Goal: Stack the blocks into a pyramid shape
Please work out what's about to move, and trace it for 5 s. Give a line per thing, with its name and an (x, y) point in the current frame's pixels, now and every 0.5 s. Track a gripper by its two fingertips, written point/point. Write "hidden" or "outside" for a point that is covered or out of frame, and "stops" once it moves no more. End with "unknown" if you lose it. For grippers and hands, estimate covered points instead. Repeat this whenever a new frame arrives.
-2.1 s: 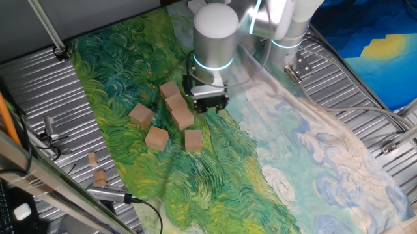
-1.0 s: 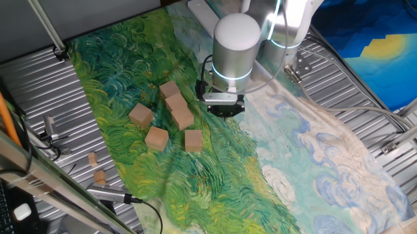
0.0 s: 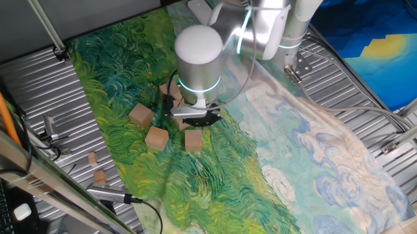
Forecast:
wooden cube: (194, 141) (194, 141) (194, 141) (194, 141) (194, 141) (194, 141) (194, 141) (193, 141) (193, 140) (196, 132) (198, 116)
gripper: (203, 128)/(203, 128) (199, 131)/(196, 132) (200, 135)/(189, 136) (206, 134)/(183, 138) (208, 134)/(180, 139) (208, 134)/(181, 139) (207, 136)/(181, 140) (204, 138)/(185, 139) (201, 138)/(186, 139) (204, 128)/(188, 130) (205, 109)/(190, 113)

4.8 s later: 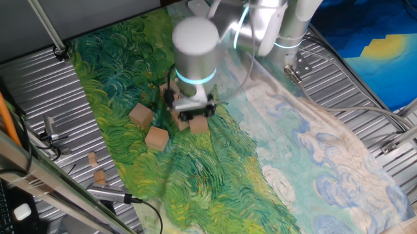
wooden cube: (199, 124) (197, 105) (191, 90) (184, 87) (182, 87) (180, 88) (178, 89) stops
gripper: (205, 119)/(190, 122) (203, 98)/(188, 104) (195, 82)/(181, 88) (188, 82)/(175, 88) (185, 82)/(172, 89) (184, 82)/(171, 89) (182, 84)/(169, 90) stops

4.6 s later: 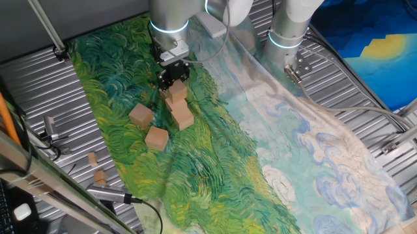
gripper: (181, 86)/(168, 92) (181, 85)/(168, 92) (184, 81)/(165, 91) (191, 78)/(166, 90) (204, 90)/(182, 96) (201, 102)/(193, 103) (198, 101)/(198, 101) (198, 101)/(198, 101) (198, 101)/(198, 101) (196, 101)/(196, 101) (180, 103)/(173, 104)

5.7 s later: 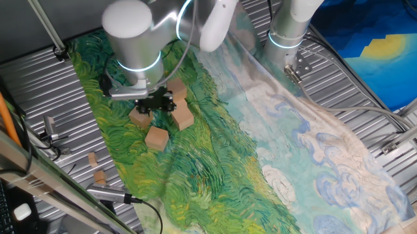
gripper: (166, 114)/(152, 115) (168, 114)/(149, 115) (172, 110)/(150, 111) (164, 112)/(157, 113) (161, 112)/(161, 112) (161, 112)/(161, 112) (161, 112)/(161, 112) (151, 115)/(151, 115) (148, 118)/(148, 118) (154, 124)/(146, 124) (161, 129)/(140, 127)

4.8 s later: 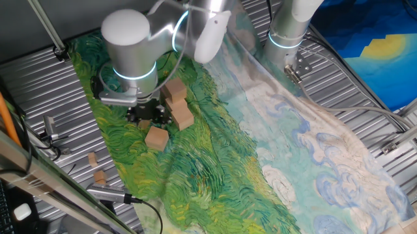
gripper: (158, 127)/(144, 126) (165, 129)/(137, 126) (166, 130)/(138, 125) (167, 130)/(140, 123) (170, 133)/(144, 125) (170, 135)/(144, 127) stops

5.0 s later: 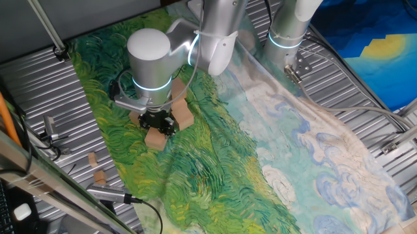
wooden cube: (156, 138) (156, 138) (156, 138) (156, 138) (157, 129) (158, 125) (159, 120) (161, 115) (162, 114) stops
gripper: (168, 137)/(149, 131) (168, 137)/(149, 131) (168, 137)/(148, 131) (168, 137)/(148, 131) (167, 124)/(152, 120) (168, 123)/(152, 119) (169, 117)/(153, 113) (171, 112)/(155, 108) (172, 111)/(155, 108) (172, 108)/(155, 110) (171, 107)/(155, 111)

